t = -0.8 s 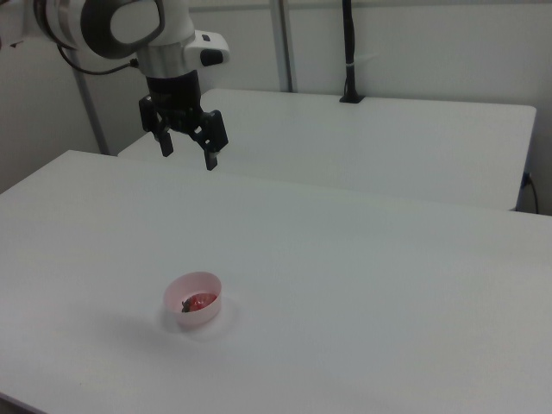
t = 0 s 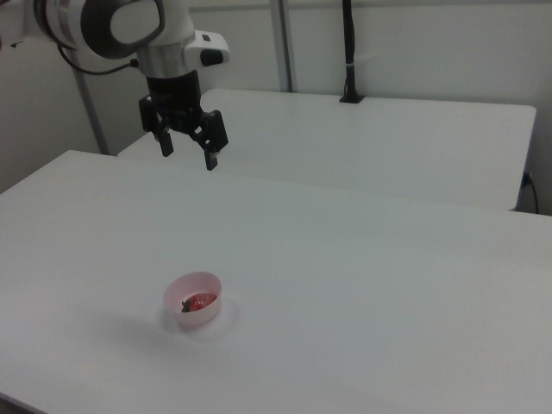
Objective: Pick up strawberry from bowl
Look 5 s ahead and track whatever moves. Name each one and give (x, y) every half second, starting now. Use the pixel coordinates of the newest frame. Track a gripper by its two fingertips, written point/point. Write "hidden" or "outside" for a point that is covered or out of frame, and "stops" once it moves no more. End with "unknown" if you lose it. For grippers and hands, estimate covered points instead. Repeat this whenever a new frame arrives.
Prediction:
red strawberry: (198, 304) (198, 304) (198, 304) (198, 304) (197, 304) (194, 304) (193, 306) (192, 308) (192, 308) (199, 312) (226, 325)
gripper: (212, 167)/(172, 155) (224, 192)/(178, 191) (228, 257)/(189, 255) (214, 287)/(188, 283) (208, 296)/(185, 290) (208, 300)/(190, 295) (205, 300)/(194, 296) (207, 303)/(186, 297) (208, 312)/(180, 305) (201, 313)/(187, 310) (201, 293)/(185, 290)

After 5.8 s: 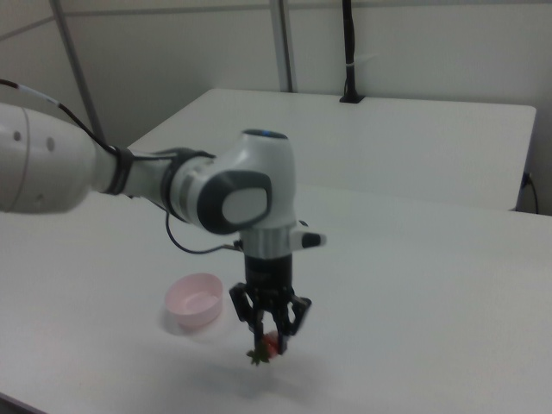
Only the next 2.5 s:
red strawberry: (267, 347) (277, 357) (287, 368) (292, 373) stops
gripper: (283, 351)/(262, 345) (309, 369)/(276, 360) (283, 291)/(239, 278) (196, 204)/(163, 193) (200, 180)/(165, 173) (205, 174)/(169, 165)

